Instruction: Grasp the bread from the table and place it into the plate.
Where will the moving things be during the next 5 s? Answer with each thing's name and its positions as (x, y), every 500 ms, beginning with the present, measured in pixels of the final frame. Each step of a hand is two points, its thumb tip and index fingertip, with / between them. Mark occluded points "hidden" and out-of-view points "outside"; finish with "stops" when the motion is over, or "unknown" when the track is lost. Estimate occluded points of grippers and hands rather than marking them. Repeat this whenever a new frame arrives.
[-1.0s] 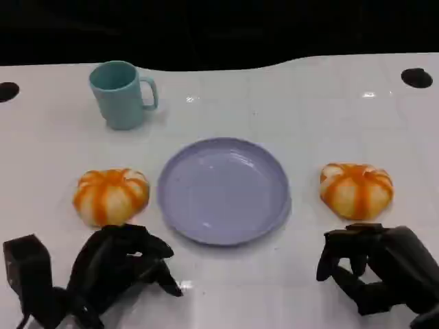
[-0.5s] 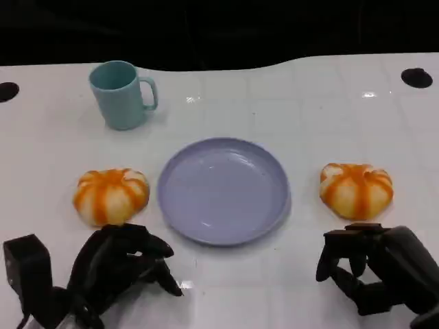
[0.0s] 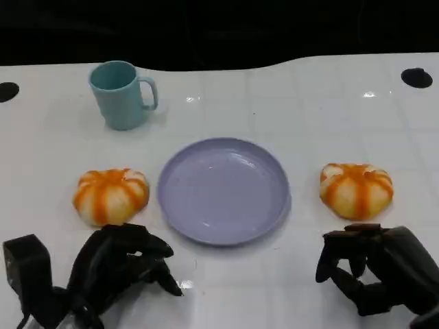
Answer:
orange striped bread bun: (357, 191) (357, 191) (357, 191) (357, 191) (357, 191) (356, 190) (352, 190) (349, 189) (332, 177) (302, 162) (276, 164)
right robot hand: (332, 270)/(318, 280) (324, 257)/(307, 255) (338, 236)/(321, 205) (352, 221)/(336, 160) (350, 236)/(330, 164) (348, 233)/(326, 166) (342, 226)/(322, 172) (336, 219)/(319, 178) (319, 207)/(304, 170) (290, 195)/(276, 159) (266, 193)/(251, 152)

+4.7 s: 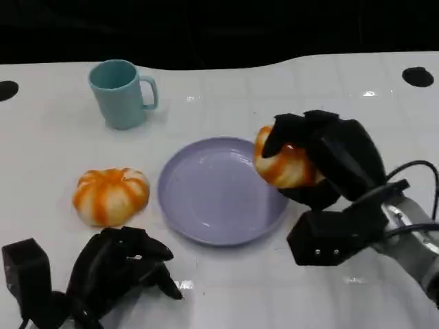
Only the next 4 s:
orange striped bread bun: (289, 156) (267, 170) (244, 183) (222, 197) stops
left robot hand: (180, 297)/(171, 257) (181, 298)/(172, 257) (181, 298)/(172, 257) (181, 298)/(172, 258) (181, 298)/(172, 258) (183, 298)/(174, 258) (185, 298)/(177, 257) (188, 297)/(180, 256) (184, 296)/(176, 256)
right robot hand: (279, 190)/(265, 155) (258, 195)/(242, 150) (238, 200)/(219, 145) (217, 205)/(197, 141) (234, 210)/(214, 152) (261, 217)/(243, 187) (297, 240)/(283, 236) (330, 274)/(316, 280) (332, 272)/(318, 276)

